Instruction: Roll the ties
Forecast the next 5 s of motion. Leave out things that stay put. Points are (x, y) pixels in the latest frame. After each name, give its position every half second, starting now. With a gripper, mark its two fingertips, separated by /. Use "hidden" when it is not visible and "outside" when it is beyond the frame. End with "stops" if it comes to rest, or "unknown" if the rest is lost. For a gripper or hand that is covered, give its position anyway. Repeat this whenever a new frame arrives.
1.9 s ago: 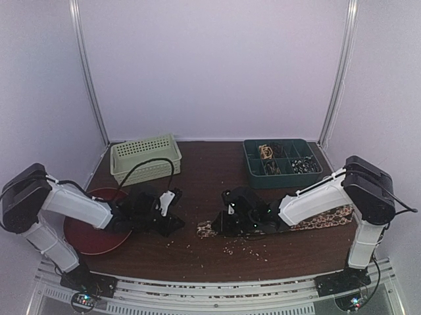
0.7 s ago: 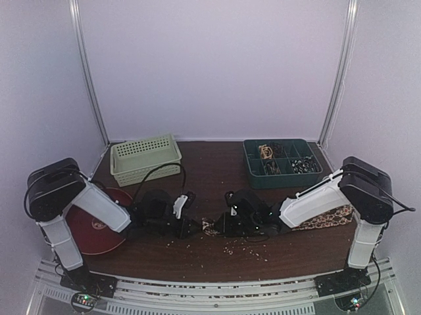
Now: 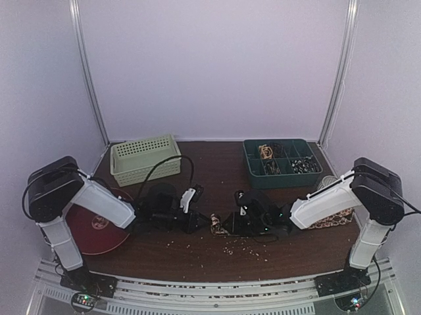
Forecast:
left gripper: (212, 222)/(211, 220) (221, 224)/(220, 222) (224, 225)/(223, 222) (220, 231)/(219, 221) (219, 239)/(218, 221) (224, 239)/(227, 223) (221, 238)/(225, 224) (209, 235)/(211, 225) (202, 232)/(202, 229) (212, 232)/(212, 230) (219, 231)/(218, 230)

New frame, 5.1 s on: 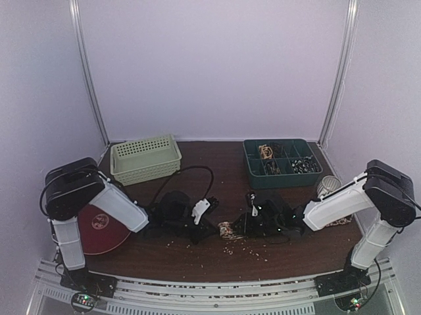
left gripper: (219, 231)/(218, 229) (215, 233)/(214, 231) (218, 234)/(217, 232) (218, 234)/(218, 232) (219, 233)/(218, 231) (220, 232)/(220, 230) (220, 234)/(220, 232) (222, 233)/(221, 231) (231, 228)/(230, 226) (239, 226)/(239, 224) (245, 225)/(245, 222)
right gripper: (230, 228)/(231, 224) (229, 230)/(230, 226) (229, 229)/(230, 225) (230, 228)/(231, 224) (231, 230)/(232, 226) (232, 229)/(233, 226) (233, 229)/(233, 226) (234, 229)/(234, 226) (241, 227)/(241, 224) (248, 221)/(248, 218) (250, 222)/(251, 218)

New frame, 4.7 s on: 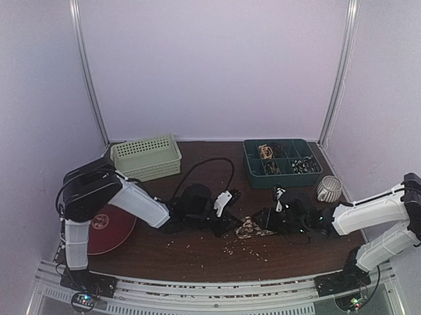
brown patterned tie: (292, 224) (292, 224) (279, 228) (271, 230) (271, 230) (272, 230) (272, 230) (273, 230) (275, 229) stops
left gripper: (243, 224)/(243, 222) (247, 225)/(247, 222) (227, 238)/(227, 227) (221, 245)/(219, 229) (224, 247)/(224, 230) (224, 248)/(224, 230) (220, 243)/(219, 235) (228, 238)/(228, 235) (237, 234)/(236, 231) (242, 232)/(241, 230) (243, 233)/(243, 230)
right gripper: (251, 219)/(252, 215) (249, 224)/(249, 221) (237, 229)/(238, 226) (230, 233)/(231, 230) (231, 233)/(232, 230) (235, 233)/(236, 230) (237, 233)/(238, 230) (241, 233)/(242, 230) (248, 231)/(248, 227) (253, 228)/(254, 225) (253, 227)/(254, 224)

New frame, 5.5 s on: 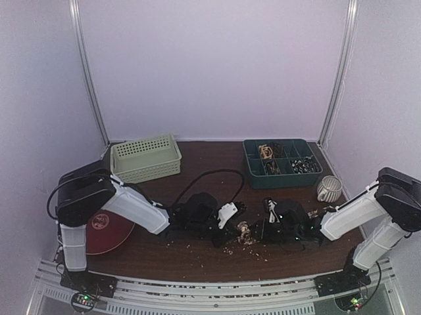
brown patterned tie: (276, 228) (276, 228) (277, 228) (279, 228) (278, 228) (272, 229) (263, 232) stops
left gripper: (241, 234)/(241, 231) (240, 231)/(239, 228) (242, 232)/(242, 230) (249, 232)/(249, 229) (250, 234)/(249, 229) (228, 247)/(227, 233) (221, 252)/(221, 236) (222, 251)/(224, 234) (220, 248)/(221, 236) (213, 245)/(212, 240) (220, 244)/(219, 241)
right gripper: (249, 230)/(249, 226) (249, 230)/(250, 226) (252, 229)/(253, 226) (257, 222)/(257, 218) (252, 228)/(253, 225) (243, 234)/(244, 231) (232, 238)/(232, 234) (232, 239)/(232, 235) (233, 239)/(233, 235) (234, 239)/(234, 235) (238, 238)/(238, 234)

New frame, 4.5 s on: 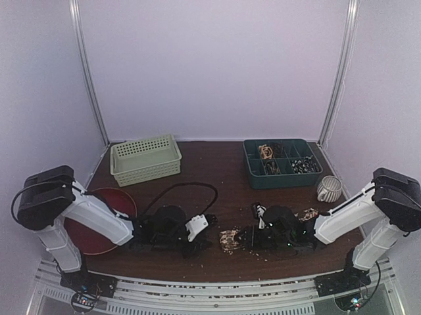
brown patterned tie: (262, 232) (263, 232) (265, 231) (267, 230) (269, 230) (270, 230) (272, 229) (273, 229) (270, 231) (250, 237) (242, 241)
left gripper: (213, 245)/(212, 240) (220, 243)/(219, 241) (227, 243)/(226, 240) (232, 239)/(232, 236) (236, 236)/(236, 234) (240, 234)/(240, 231) (247, 232)/(247, 229) (254, 230)/(253, 227) (247, 231)/(247, 228) (210, 231)/(210, 229) (207, 245)/(207, 243)
right gripper: (234, 239)/(234, 235) (237, 238)/(238, 234) (240, 236)/(240, 233) (245, 235)/(245, 232) (250, 236)/(250, 232) (254, 233)/(254, 229) (257, 229)/(257, 225) (259, 225)/(259, 221) (254, 230)/(254, 227) (238, 239)/(239, 236) (232, 240)/(233, 237)

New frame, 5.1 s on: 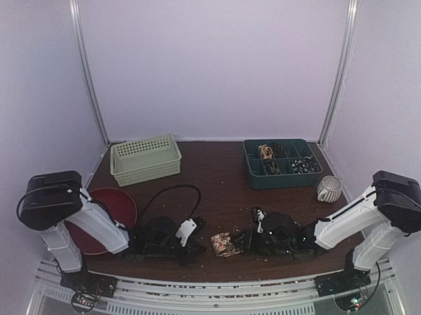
brown patterned tie: (240, 242) (242, 241) (244, 240) (246, 239) (250, 238) (255, 238) (259, 238) (260, 239) (253, 240) (241, 242) (233, 243)
left gripper: (207, 249)/(206, 247) (216, 247)/(215, 245) (221, 243)/(220, 240) (227, 238)/(227, 235) (232, 236)/(232, 234) (237, 236)/(236, 233) (244, 238)/(244, 235) (248, 241)/(246, 237) (239, 246)/(237, 236) (223, 250)/(221, 237) (212, 249)/(211, 242)
right gripper: (230, 241)/(231, 237) (232, 241)/(233, 237) (236, 241)/(237, 237) (241, 240)/(242, 236) (248, 239)/(249, 235) (255, 235)/(255, 231) (257, 227)/(257, 223) (258, 232)/(258, 228) (253, 235)/(253, 232) (241, 237)/(241, 233) (232, 237)/(233, 233)

